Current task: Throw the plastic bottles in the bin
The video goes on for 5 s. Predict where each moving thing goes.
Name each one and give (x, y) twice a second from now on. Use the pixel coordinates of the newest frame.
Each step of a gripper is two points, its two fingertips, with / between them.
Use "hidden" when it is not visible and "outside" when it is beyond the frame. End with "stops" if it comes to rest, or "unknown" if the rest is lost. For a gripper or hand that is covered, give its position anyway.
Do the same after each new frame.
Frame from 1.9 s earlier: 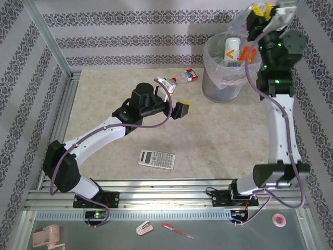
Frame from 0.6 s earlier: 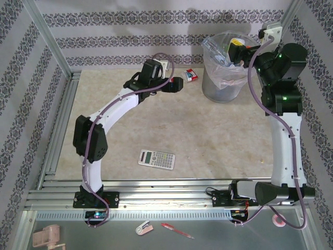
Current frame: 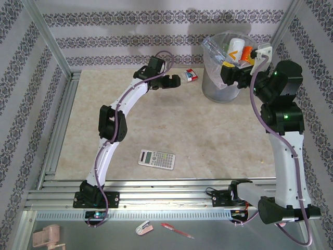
robot's left gripper: (162, 85)/(177, 83) (163, 87)/(173, 80) (167, 84)/(175, 76) (170, 83)/(176, 76) (174, 83)/(179, 78) (170, 84)/(175, 79) (168, 78)/(175, 72) (171, 80)/(177, 74) (177, 84)/(184, 79) (177, 85)/(184, 82) (178, 84)/(183, 82)
robot's right gripper: (225, 63)/(248, 57) (224, 76)/(246, 71) (223, 79)/(245, 74) (221, 80)/(243, 76) (221, 82)/(242, 77) (221, 83)/(243, 78) (221, 85)/(242, 80) (220, 86)/(241, 81) (221, 89)/(242, 84) (222, 91)/(243, 86) (222, 95)/(243, 89)

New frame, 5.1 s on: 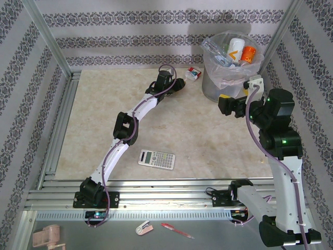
clear bottle with red cap and label: (191, 76) (191, 76) (191, 76) (191, 76) (192, 76) (192, 77) hidden hidden hidden hidden (190, 90)
robot's left gripper: (178, 84)/(183, 82) (182, 86)/(184, 85) (171, 89)/(177, 88) (140, 67)/(155, 71) (134, 85)/(149, 89) (126, 93)/(141, 97) (124, 97)/(141, 100) (127, 98)/(143, 101) (125, 98)/(142, 100) (121, 96)/(138, 98) (119, 91)/(136, 93)
robot's right gripper: (221, 96)/(243, 90) (219, 101)/(237, 98) (189, 105)/(203, 106) (169, 84)/(185, 90) (174, 79)/(188, 83) (181, 81)/(195, 85) (184, 79)/(196, 83) (184, 81)/(193, 85) (185, 83)/(189, 85) (178, 87)/(182, 88) (182, 101)/(187, 102)

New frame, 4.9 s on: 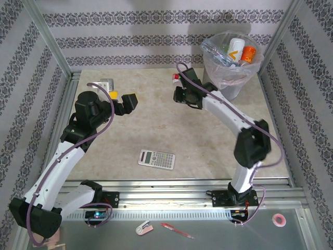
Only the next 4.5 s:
clear bottle with red cap and label: (183, 84) (221, 115) (245, 102) (255, 74) (255, 53) (259, 58) stops
robot's left gripper: (118, 93)/(135, 95) (132, 86)/(148, 89) (145, 85)/(160, 89) (144, 85)/(160, 89) (144, 86)/(159, 89) (144, 87)/(159, 90) (143, 88)/(158, 91) (110, 98)/(128, 97) (86, 124)/(106, 121) (101, 123)/(118, 124)
robot's right gripper: (178, 96)/(182, 97) (213, 125)/(217, 127) (240, 130)/(244, 133) (252, 60)/(256, 64) (241, 52)/(252, 61) (247, 62)/(259, 72) (264, 69)/(280, 82) (228, 102)/(247, 107) (215, 120)/(234, 120) (215, 118)/(233, 118)

